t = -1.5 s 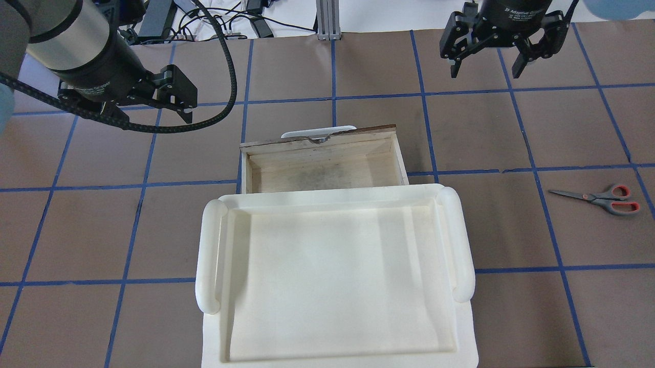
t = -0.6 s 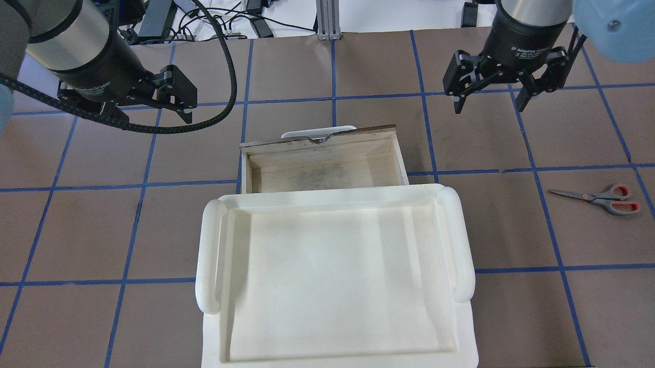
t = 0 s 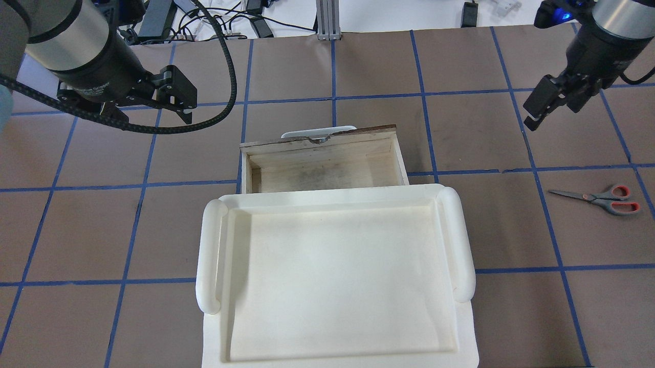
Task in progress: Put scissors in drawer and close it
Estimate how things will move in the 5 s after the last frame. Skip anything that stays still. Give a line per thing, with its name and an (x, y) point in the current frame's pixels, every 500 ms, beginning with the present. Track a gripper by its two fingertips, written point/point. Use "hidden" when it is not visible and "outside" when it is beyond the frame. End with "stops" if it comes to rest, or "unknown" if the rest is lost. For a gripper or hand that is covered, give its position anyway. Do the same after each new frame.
grey and orange scissors: (600, 199) (600, 199) (600, 199) (600, 199) (600, 199) (600, 199) (600, 199) (600, 199) (602, 194) (609, 174) (616, 153)
robot's right gripper: (530, 125)/(570, 109) (591, 161)/(600, 130) (613, 173)/(609, 137) (608, 192)/(600, 158) (598, 202)/(589, 169) (597, 206)/(587, 173) (604, 212)/(594, 179) (604, 214)/(595, 183) (599, 205)/(595, 191) (603, 197)/(601, 185) (616, 168)/(614, 154)

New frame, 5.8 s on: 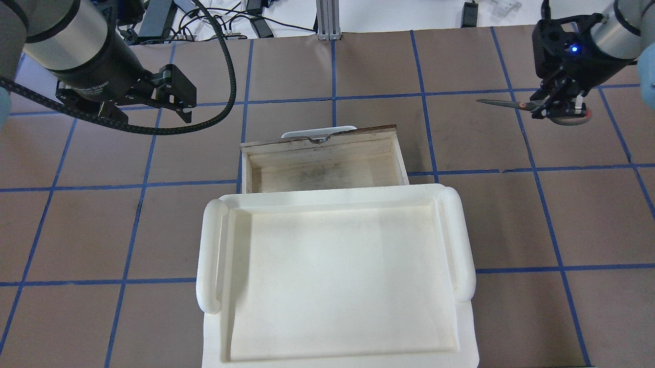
grey and orange scissors: (539, 107) (451, 127) (379, 145) (338, 165) (327, 180) (330, 188) stops
robot's left gripper: (129, 124)/(188, 118) (128, 119)/(187, 113) (123, 114)/(183, 108) (123, 114)/(184, 109) (124, 113)/(184, 109) (124, 112)/(184, 108) (125, 113)/(185, 109) (130, 109)/(190, 105) (188, 101)/(242, 96) (260, 99)/(304, 94) (279, 90)/(318, 86)
robot's right gripper: (534, 115)/(532, 101) (443, 134)/(440, 119) (373, 151)/(370, 136) (333, 173)/(331, 159) (327, 190)/(327, 176) (330, 199)/(330, 185) (328, 203)/(329, 179) (338, 159)/(343, 119) (406, 125)/(420, 85) (444, 106)/(477, 74) (440, 110)/(490, 98)

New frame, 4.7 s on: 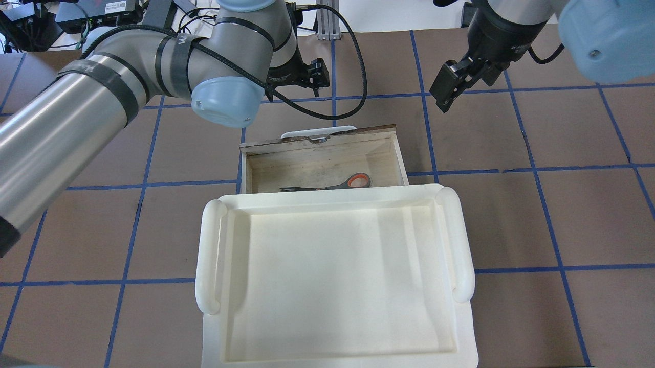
wooden drawer with white handle: (323, 170) (323, 170) (323, 170) (323, 170) (323, 170) (324, 171) (327, 178) (327, 190) hidden hidden hidden
robot's left gripper: (272, 96)/(314, 91) (283, 96)/(321, 93) (295, 106)/(330, 102) (302, 128)/(336, 124) (305, 142)/(339, 138) (310, 153)/(344, 147) (312, 159)/(348, 153) (316, 162)/(353, 156) (312, 175)/(351, 170) (312, 203)/(352, 198) (316, 209)/(356, 203)
robot's right gripper: (442, 107)/(484, 83) (440, 109)/(493, 103) (442, 110)/(496, 106) (444, 113)/(498, 108) (445, 116)/(499, 111) (446, 118)/(500, 113) stops

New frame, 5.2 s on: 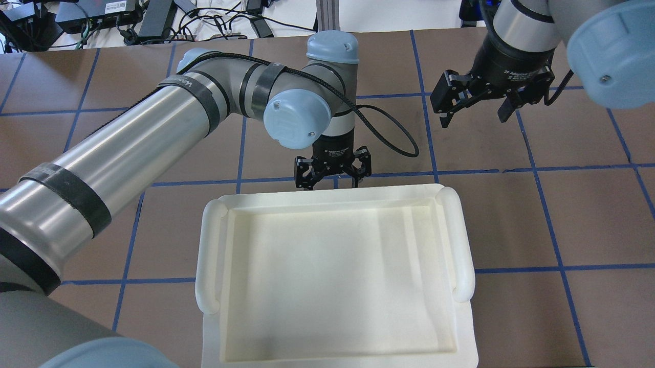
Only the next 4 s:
robot's left gripper: (313, 197)/(353, 190) (307, 160)/(350, 152) (285, 135)/(336, 128) (254, 137)/(310, 132) (188, 110)/(244, 114) (155, 112)/(214, 114) (149, 108)/(207, 107) (146, 106)/(204, 105) (141, 104)/(199, 104)
robot's right gripper: (445, 123)/(498, 118) (445, 122)/(499, 118) (446, 122)/(500, 119) (449, 124)/(505, 124) (456, 125)/(513, 123) stops

